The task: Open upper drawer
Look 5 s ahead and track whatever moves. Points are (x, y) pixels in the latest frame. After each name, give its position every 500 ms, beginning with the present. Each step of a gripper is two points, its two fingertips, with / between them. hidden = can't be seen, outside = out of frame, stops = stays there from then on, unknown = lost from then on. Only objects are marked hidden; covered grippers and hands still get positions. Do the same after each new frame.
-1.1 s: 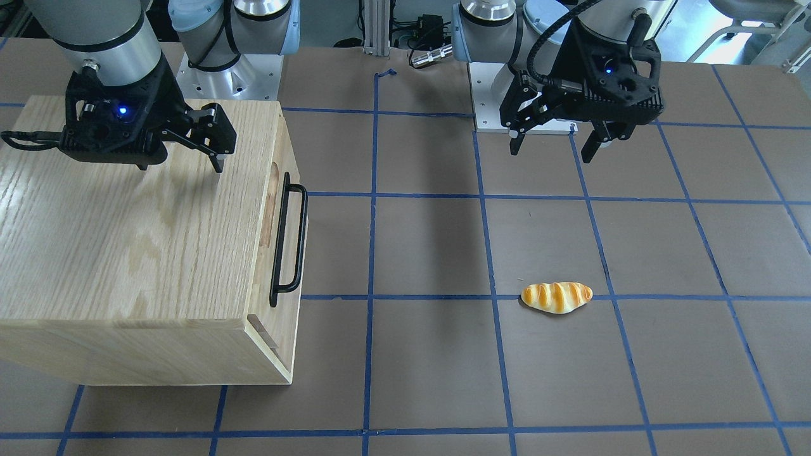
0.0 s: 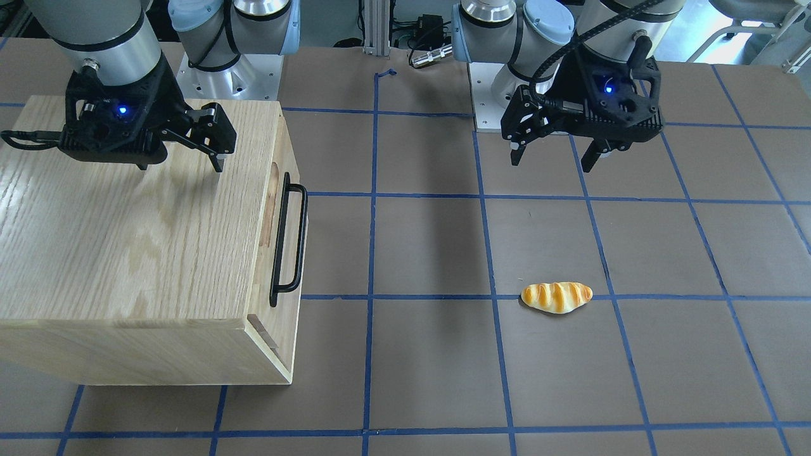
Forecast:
upper wooden drawer with black handle: (203, 233) (203, 233) (203, 233) (203, 233) (203, 233) (203, 233) (205, 233) (215, 233) (224, 233) (244, 233) (264, 233)
robot's left gripper: (583, 163)/(516, 160) (580, 162)/(515, 162) (509, 207)/(449, 204) (409, 232)/(351, 230) (366, 242)/(311, 241) (354, 238)/(299, 237) (358, 237)/(304, 235) (363, 232)/(309, 229) (377, 230)/(323, 227) (388, 228)/(334, 223) (415, 229)/(362, 225)

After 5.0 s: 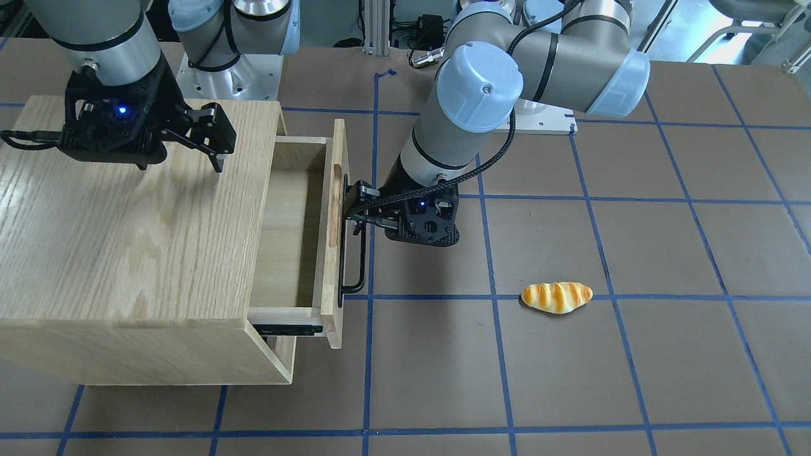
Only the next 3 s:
upper wooden drawer with black handle: (262, 233) (285, 233) (308, 233) (325, 233) (333, 233) stops
robot's left gripper: (413, 229)/(360, 225) (438, 227)/(386, 223) (462, 223)/(409, 219) (478, 220)/(426, 215) (502, 208)/(445, 202) (594, 161)/(527, 155) (616, 153)/(547, 149)

